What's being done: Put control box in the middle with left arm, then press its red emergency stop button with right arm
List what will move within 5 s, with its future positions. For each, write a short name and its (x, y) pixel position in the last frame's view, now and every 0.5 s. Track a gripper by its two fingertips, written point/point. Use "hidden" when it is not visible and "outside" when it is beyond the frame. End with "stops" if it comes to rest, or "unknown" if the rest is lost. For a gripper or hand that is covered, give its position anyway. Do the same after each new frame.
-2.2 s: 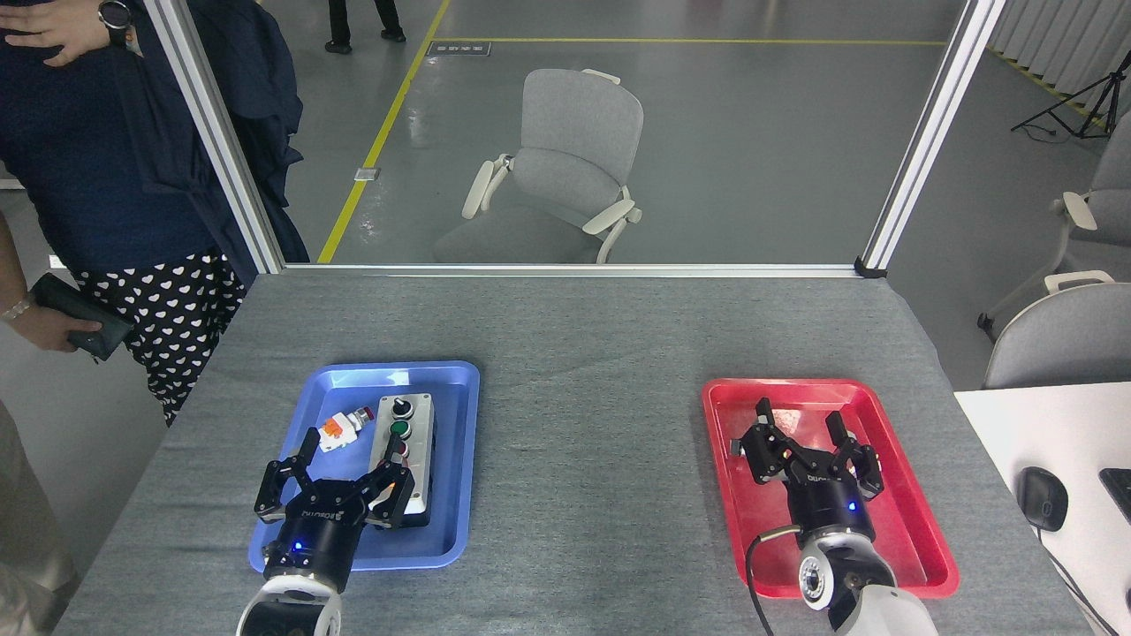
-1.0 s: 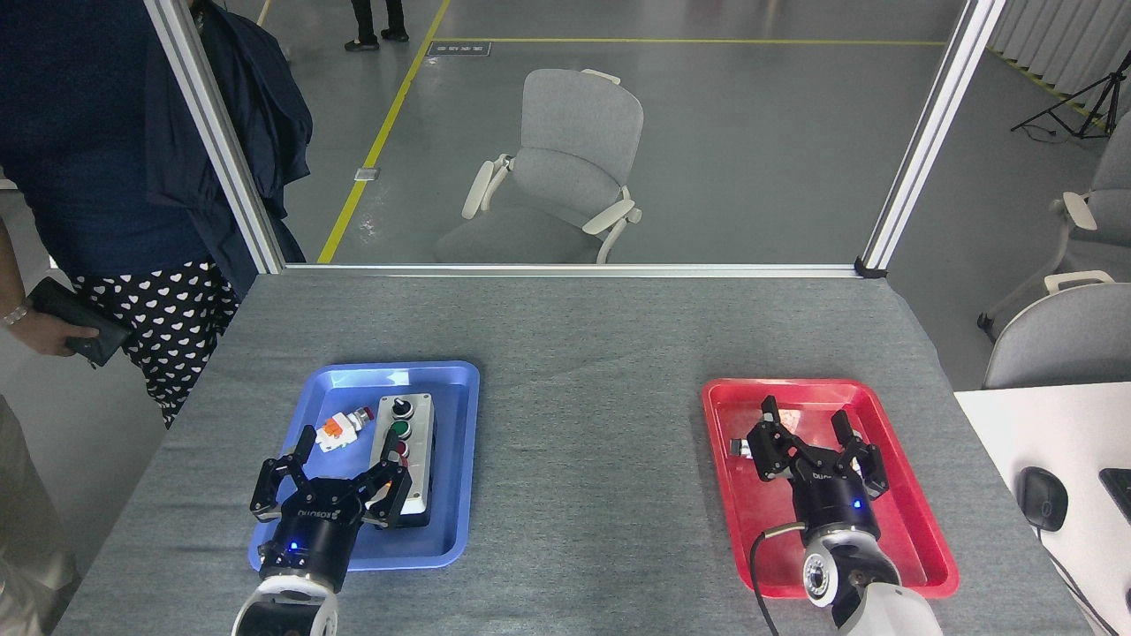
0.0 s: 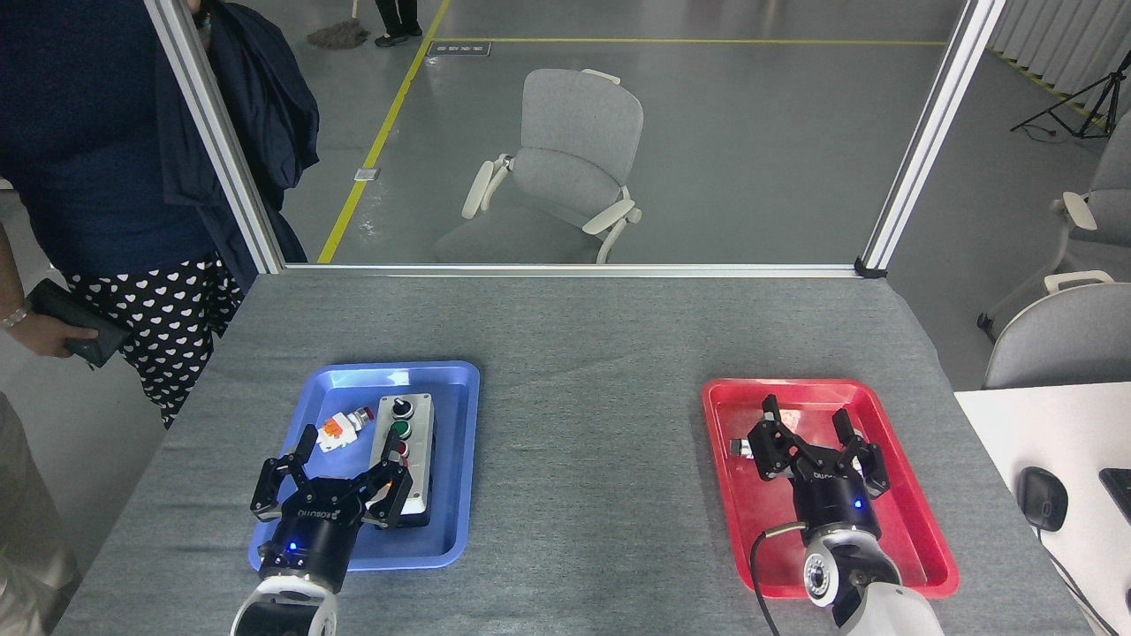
grey control box with buttons: (401, 459) (401, 459) (401, 459) (401, 459) (401, 459) (401, 459) (399, 457) (396, 453) (423, 427) (512, 426) (579, 462)
robot's left gripper: (313, 428)/(387, 430) (309, 432)/(382, 433) (305, 457)/(376, 455) (337, 468)/(406, 470) (348, 480)/(416, 481) (352, 492)/(418, 491) (357, 493)/(419, 492) (372, 485)/(404, 484) (382, 455)/(413, 454) (488, 453)/(519, 453) (553, 491)/(583, 496)
robot's right gripper: (834, 412)/(770, 400) (833, 411)/(769, 400) (831, 398)/(767, 386) (834, 383)/(771, 370) (835, 380)/(772, 367) (834, 380)/(771, 367) (833, 380)/(770, 367) (832, 380)/(770, 367) (829, 379)/(767, 366) stops

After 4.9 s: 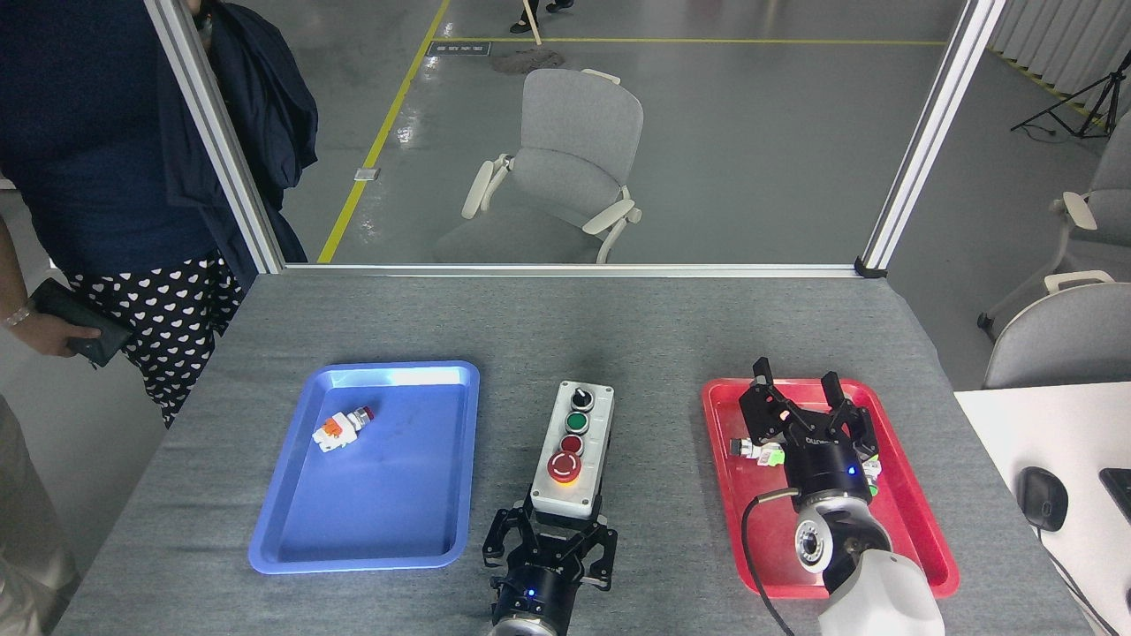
grey control box with buttons: (574, 454) (592, 484) (590, 488) stops
robot's left gripper: (544, 479)/(575, 483) (563, 507)/(595, 514) (548, 511)/(604, 524) (545, 509)/(612, 526) (484, 474)/(555, 486) (391, 449)/(462, 455) (324, 439)/(395, 447) (302, 439)/(372, 449) (300, 440)/(370, 450) (295, 447)/(366, 455) (278, 445)/(350, 451)
robot's right gripper: (824, 375)/(762, 363) (822, 375)/(760, 364) (827, 378)/(767, 364) (836, 377)/(776, 362) (804, 352)/(782, 350) (666, 387)/(666, 387) (571, 446)/(571, 446) (580, 471)/(580, 471) (581, 485)/(581, 485) (581, 506)/(581, 506) (636, 422)/(599, 442)

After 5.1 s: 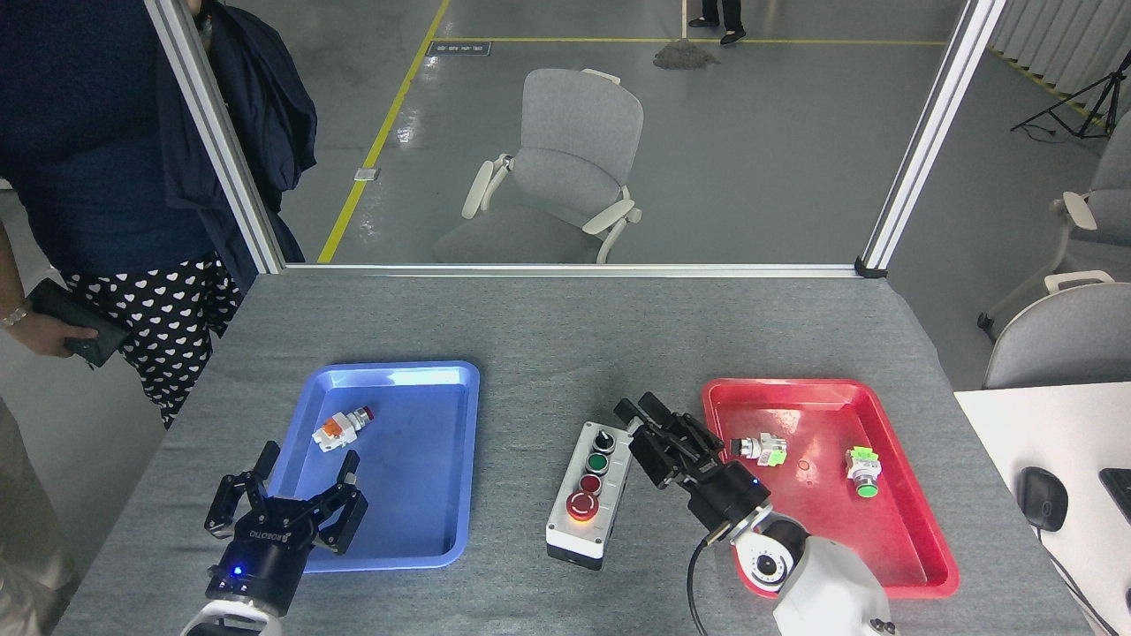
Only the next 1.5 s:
robot's left gripper: (273, 443)/(347, 450) (299, 441)/(372, 444) (305, 457)/(376, 456) (294, 463)/(361, 455)
robot's right gripper: (657, 401)/(622, 412) (758, 399)/(709, 395) (829, 439)/(771, 431) (872, 412)/(805, 403)

